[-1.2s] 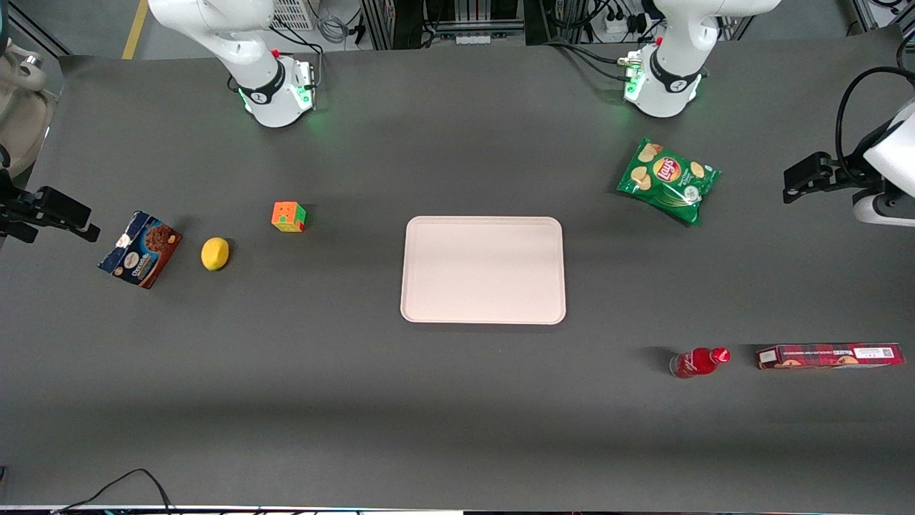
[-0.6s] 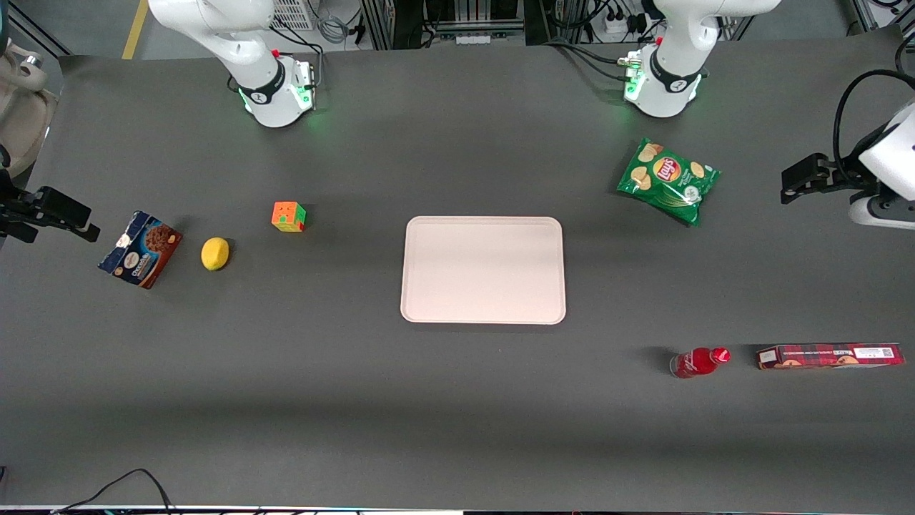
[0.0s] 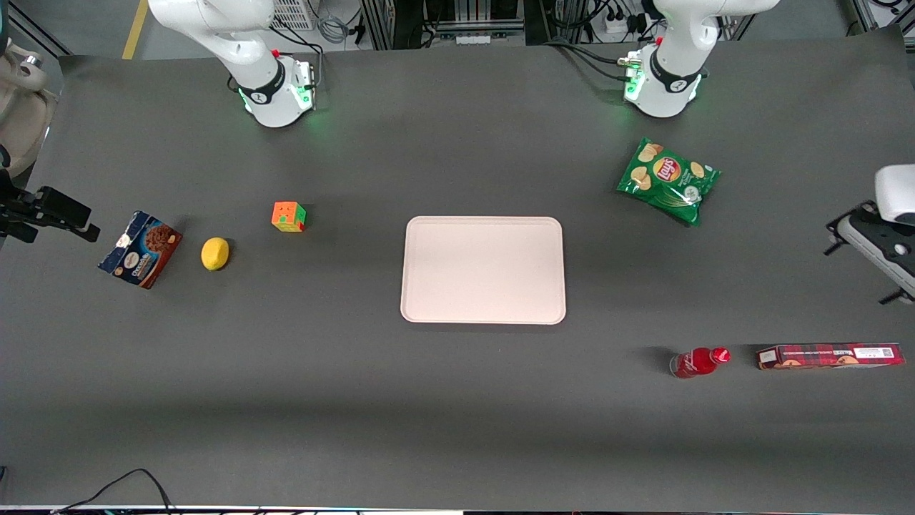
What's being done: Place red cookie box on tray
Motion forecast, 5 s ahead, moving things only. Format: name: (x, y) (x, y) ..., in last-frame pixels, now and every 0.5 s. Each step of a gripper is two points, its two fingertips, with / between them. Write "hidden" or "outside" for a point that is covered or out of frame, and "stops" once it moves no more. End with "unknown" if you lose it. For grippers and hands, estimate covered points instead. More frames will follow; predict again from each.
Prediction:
red cookie box: (831, 356) (831, 356) (831, 356) (831, 356) (831, 356) (831, 356) (825, 345) (813, 325) (802, 304) (721, 267) (610, 233)
gripper: (830, 254)/(880, 299) (854, 287)/(883, 334) (838, 313)/(859, 357) (830, 329)/(848, 371) (829, 333)/(845, 374) (822, 337)/(838, 376) (821, 350)/(827, 367) (824, 356)/(831, 370) (815, 306)/(825, 320) (721, 257)/(735, 268) (588, 232)/(605, 237)

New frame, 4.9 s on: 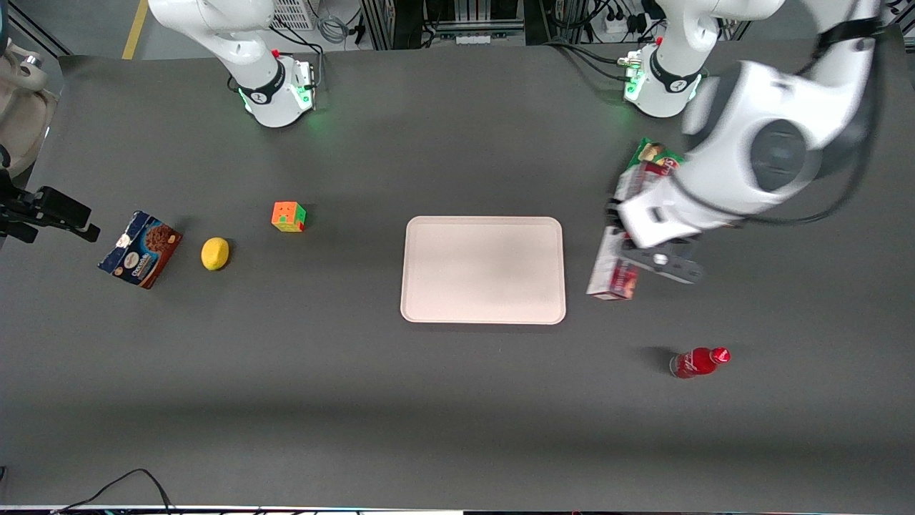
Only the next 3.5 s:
red cookie box: (628, 230) (561, 240) (550, 253) (553, 260) stops
gripper: (617, 231)/(633, 237) (549, 237)/(563, 239) (542, 251)/(555, 252) (544, 259)/(557, 260) (543, 262)/(557, 263) (533, 264)/(566, 265) (557, 271)/(599, 273) (684, 271)/(733, 283)

